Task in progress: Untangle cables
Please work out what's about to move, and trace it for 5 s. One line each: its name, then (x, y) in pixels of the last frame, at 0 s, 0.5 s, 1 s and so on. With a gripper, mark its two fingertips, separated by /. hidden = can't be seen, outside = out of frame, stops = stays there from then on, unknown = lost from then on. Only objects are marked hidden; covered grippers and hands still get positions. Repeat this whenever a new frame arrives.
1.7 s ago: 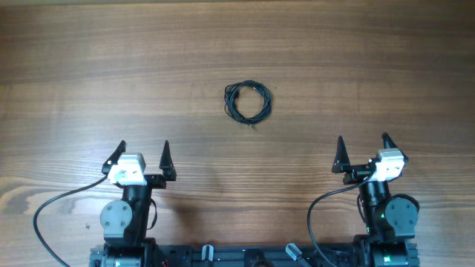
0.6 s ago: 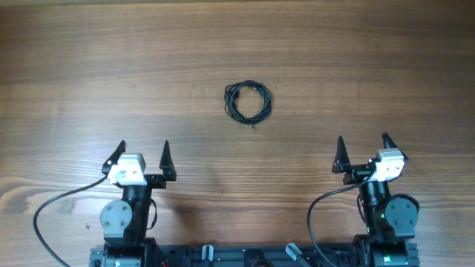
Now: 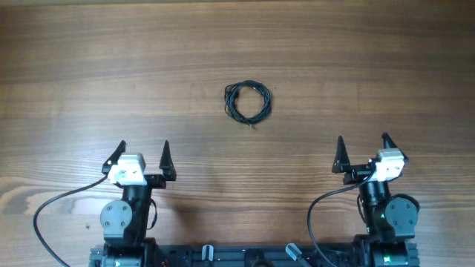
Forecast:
robot's left gripper: (126, 141)/(166, 141) (126, 141)/(166, 141) (126, 141)/(166, 141) (126, 142)/(166, 141) (108, 142)/(153, 141) (88, 111)/(140, 110) (90, 58)/(141, 54) (99, 57)/(147, 54) (101, 35)/(150, 35) (102, 39)/(151, 39) (102, 39)/(151, 39)
robot's right gripper: (341, 137)/(383, 133) (341, 137)/(383, 133) (341, 137)/(383, 133) (341, 137)/(383, 133) (341, 137)/(383, 133) (341, 137)/(383, 134) (341, 137)/(383, 134) (340, 137)/(382, 134) (339, 137)/(376, 135) (357, 143)/(400, 142) (372, 98)/(425, 97)

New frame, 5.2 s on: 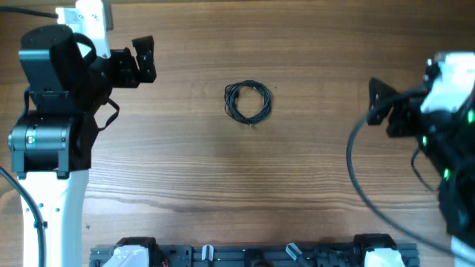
robot's left gripper: (103, 40)/(151, 41) (121, 48)/(165, 51) (137, 50)/(175, 52) (154, 53)/(190, 58) (162, 56)/(195, 60) (164, 54)/(198, 57) (186, 53)/(220, 61) (204, 63)/(234, 74) (219, 71)/(245, 86) (223, 77)/(248, 92) (231, 81)/(252, 95)
robot's right gripper: (371, 77)/(425, 75) (350, 52)/(398, 45) (347, 58)/(392, 51) (346, 55)/(392, 49) (354, 51)/(372, 48) (339, 50)/(382, 42) (328, 45)/(367, 38) (322, 45)/(359, 35) (318, 47)/(354, 36) (317, 49)/(352, 37) (317, 52)/(351, 40)

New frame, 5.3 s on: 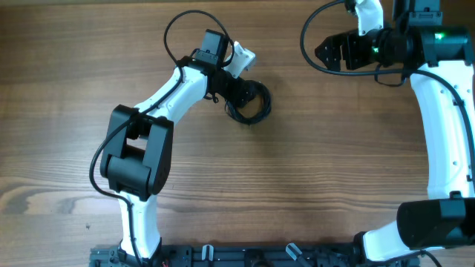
black cable bundle: (248, 102) (248, 102) (251, 105) (253, 108) stops
robot's left gripper: (234, 81)/(255, 96) (235, 82)/(254, 95) (242, 90)/(246, 93) (242, 91)/(244, 92) (239, 57)/(245, 62) (236, 62)/(248, 72) (235, 75)/(250, 86) (237, 87)/(250, 96) (238, 87)/(250, 96) (238, 90)/(250, 98) (244, 97)/(244, 97)
robot's right gripper: (317, 52)/(351, 40) (316, 52)/(350, 41) (316, 52)/(350, 41) (321, 51)/(358, 42) (322, 52)/(359, 46) (322, 52)/(359, 46) (322, 50)/(358, 45) stops

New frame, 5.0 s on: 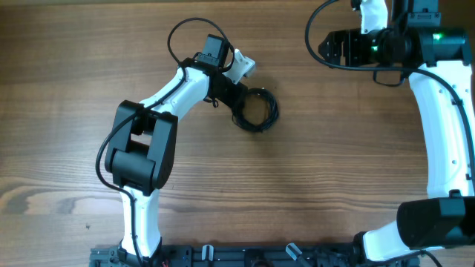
black cable bundle: (255, 110) (253, 99) (240, 66) (208, 36) (225, 72) (220, 102) stops
robot's left gripper: (244, 97)/(244, 97) (245, 83)/(245, 83) (244, 55)/(245, 55) (211, 13)/(212, 13) (223, 9)/(223, 10) (230, 12)/(231, 13) (205, 9)/(210, 12) (176, 10)/(185, 13) (176, 15)/(185, 17) stops
robot's right gripper: (320, 49)/(356, 43) (325, 51)/(363, 46) (324, 50)/(361, 45) (299, 65)/(328, 57) (238, 79)/(260, 63) (237, 81)/(261, 70) (237, 83)/(265, 77) (212, 102)/(239, 97) (214, 100)/(233, 97) (213, 99)/(229, 97) (218, 91)/(218, 91)

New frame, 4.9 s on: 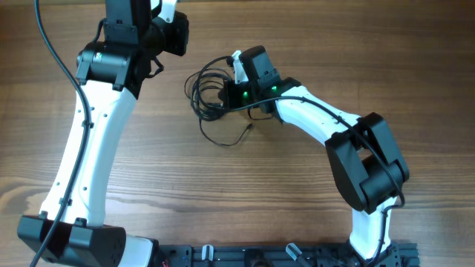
black cable bundle: (217, 101) (228, 97) (237, 94) (238, 94) (244, 99) (251, 106) stops
robot's left gripper: (176, 16)/(185, 19) (174, 18)/(188, 22) (194, 29)/(208, 35) (217, 42)/(230, 49) (226, 51)/(238, 58) (227, 51)/(238, 58) (216, 45)/(229, 51) (204, 40)/(218, 44) (180, 34)/(195, 37) stops
robot's right gripper: (220, 95)/(220, 95) (241, 67)/(241, 67) (284, 27)/(284, 27) (310, 3)/(310, 3) (353, 16)/(354, 16) (326, 47)/(345, 51) (293, 60)/(312, 63) (273, 71)/(292, 72) (264, 77)/(282, 77) (251, 78)/(269, 81) (246, 89)/(263, 95)

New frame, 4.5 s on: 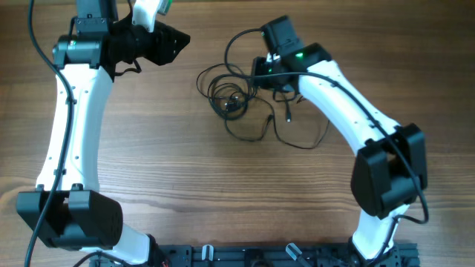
black cable bundle: (251, 106) (251, 106) (251, 106) (251, 106) (251, 106) (254, 103) (259, 97) (266, 79) (265, 85) (265, 89) (266, 91)
robot's left gripper: (177, 33)/(190, 39) (180, 32)/(193, 39) (180, 31)/(193, 39) (180, 30)/(193, 38) (180, 30)/(193, 38) (180, 30)/(193, 38) (179, 30)/(193, 39) (179, 32)/(193, 40) (186, 32)/(199, 41) stops
robot's right gripper: (251, 78)/(269, 81) (246, 89)/(263, 95) (249, 94)/(265, 101) (243, 90)/(258, 98) (242, 96)/(258, 103) (250, 100)/(251, 100) (261, 72)/(261, 72) (263, 21)/(263, 21) (266, 10)/(266, 10) (294, 18)/(294, 18) (303, 33)/(313, 33)

